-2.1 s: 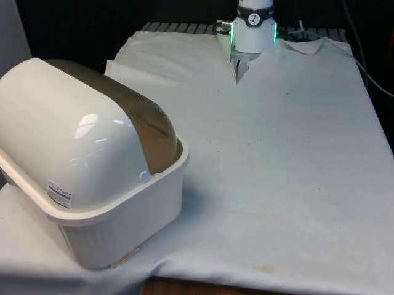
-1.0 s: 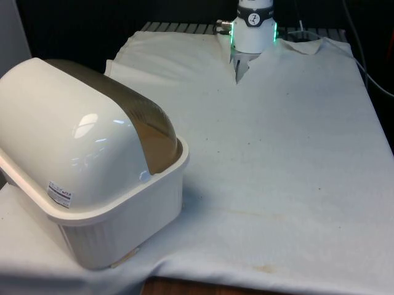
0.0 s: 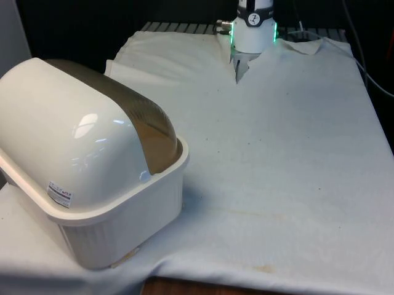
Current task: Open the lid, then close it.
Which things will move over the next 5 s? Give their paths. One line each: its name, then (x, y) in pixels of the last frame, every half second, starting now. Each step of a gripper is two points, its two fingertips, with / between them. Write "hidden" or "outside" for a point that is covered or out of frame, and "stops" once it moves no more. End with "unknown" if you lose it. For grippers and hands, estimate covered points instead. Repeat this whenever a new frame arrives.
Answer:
black two-finger gripper: (249, 10)/(253, 10) (244, 26)/(249, 26) (238, 38)/(243, 38) (227, 58)/(231, 58) (208, 76)/(212, 76) (188, 90)/(192, 91) (167, 104)/(172, 105) (155, 106)/(158, 108) (140, 108)/(143, 109) (140, 109)/(143, 111) (139, 111)/(143, 113)

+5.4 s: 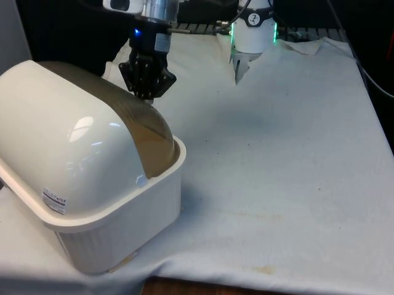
translucent brown lid: (122, 113) (124, 112) (123, 112) (121, 112) (118, 112) (117, 110) (116, 106) (111, 106) (107, 106) (103, 106) (100, 107)
black two-finger gripper: (139, 112)/(143, 114) (144, 111)/(148, 113) (141, 110)/(145, 112) (134, 108)/(137, 109) (127, 104)/(131, 106) (121, 99)/(124, 100) (114, 91)/(118, 93) (106, 85)/(110, 87) (98, 79)/(101, 81) (93, 72)/(96, 74) (90, 66)/(94, 68)

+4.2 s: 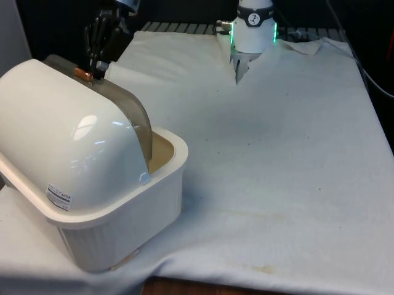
translucent brown lid: (105, 106) (101, 106) (98, 107) (98, 107) (98, 107) (98, 107) (99, 107) (102, 106) (109, 105) (116, 106) (118, 106)
black two-finger gripper: (94, 76)/(98, 78) (92, 70)/(95, 72) (88, 63)/(91, 65) (63, 57)/(67, 59) (47, 66)/(51, 68) (38, 69)/(41, 71) (49, 66)/(52, 68) (71, 74)/(74, 76) (87, 78)/(90, 80) (109, 81)/(112, 83) (129, 82)/(132, 83)

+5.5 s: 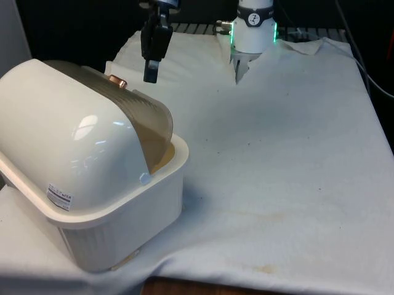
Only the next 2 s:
translucent brown lid: (119, 107) (124, 110) (126, 112) stops
black two-finger gripper: (148, 81)/(151, 82) (141, 81)/(144, 82) (143, 69)/(146, 71) (162, 54)/(165, 56) (182, 44)/(185, 45)

